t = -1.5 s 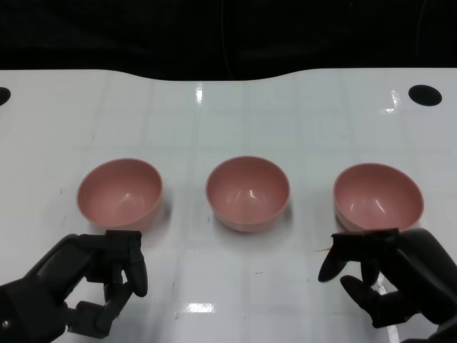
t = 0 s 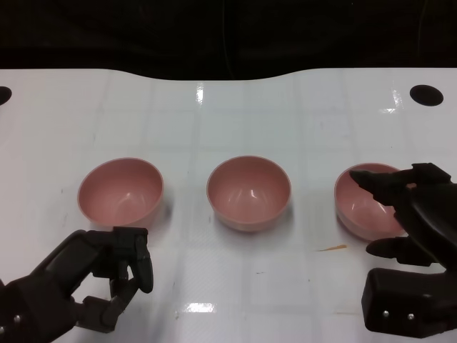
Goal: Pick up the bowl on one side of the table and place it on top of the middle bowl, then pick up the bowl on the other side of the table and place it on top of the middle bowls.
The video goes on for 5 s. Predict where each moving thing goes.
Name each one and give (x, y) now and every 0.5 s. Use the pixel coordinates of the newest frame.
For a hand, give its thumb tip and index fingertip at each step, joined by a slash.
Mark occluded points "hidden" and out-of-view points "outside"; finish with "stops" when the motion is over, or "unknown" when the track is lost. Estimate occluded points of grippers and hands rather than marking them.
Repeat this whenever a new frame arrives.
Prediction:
pink bowl: (378, 202) (378, 202) (380, 198) (380, 184) (370, 171) (323, 160) (276, 149) (256, 160) (246, 175) (249, 189) (249, 187)
left robot hand: (136, 281)/(148, 292) (140, 282)/(150, 293) (142, 282)/(153, 294) (143, 282)/(154, 294) stops
right robot hand: (367, 249)/(350, 173) (368, 249)/(350, 180) (370, 243)/(353, 185) (368, 227)/(357, 185) (358, 213)/(352, 183) (319, 204)/(310, 172) (279, 196)/(268, 160) (263, 206)/(248, 173) (256, 219)/(237, 189) (263, 234)/(239, 195) (268, 241)/(242, 182)

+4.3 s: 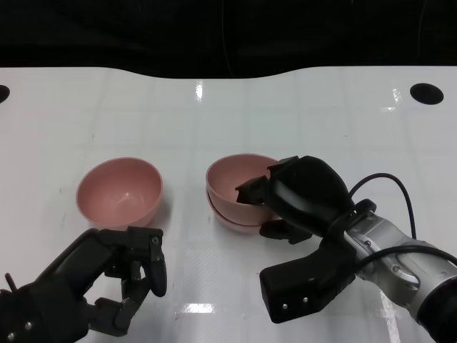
pink bowl: (120, 197) (120, 197) (120, 197) (120, 197) (120, 197) (120, 197) (120, 197) (120, 197) (117, 197) (111, 179) (131, 129)
left robot hand: (149, 281)/(160, 295) (146, 282)/(158, 296) (144, 283)/(156, 296) (147, 281)/(158, 290) (153, 277)/(162, 279) (140, 263)/(161, 223) (129, 261)/(151, 205) (119, 259)/(141, 186) (113, 247)/(134, 206) (119, 224)/(126, 199) (139, 179)/(136, 150)
right robot hand: (261, 231)/(239, 201) (266, 238)/(241, 187) (271, 245)/(243, 174) (298, 256)/(270, 208) (339, 268)/(314, 273) (355, 285)/(345, 307) (353, 284)/(343, 305) stops

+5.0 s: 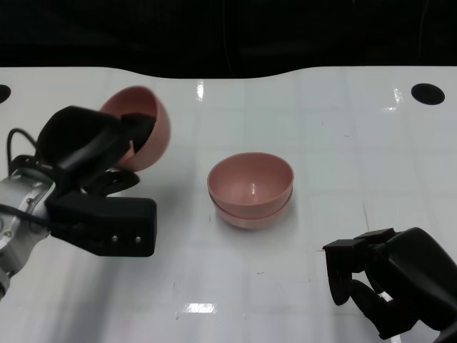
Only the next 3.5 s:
pink bowl: (131, 129) (195, 129) (239, 146) (248, 172) (250, 182) stops
left robot hand: (139, 179)/(136, 150) (192, 179)/(193, 146) (227, 187)/(235, 156) (236, 204)/(245, 180) (237, 212)/(277, 156) (224, 209)/(261, 122) (178, 231)/(201, 174) (151, 274)/(171, 272)
right robot hand: (351, 283)/(339, 304) (350, 284)/(338, 305) (348, 287)/(337, 309) (343, 289)/(332, 311) stops

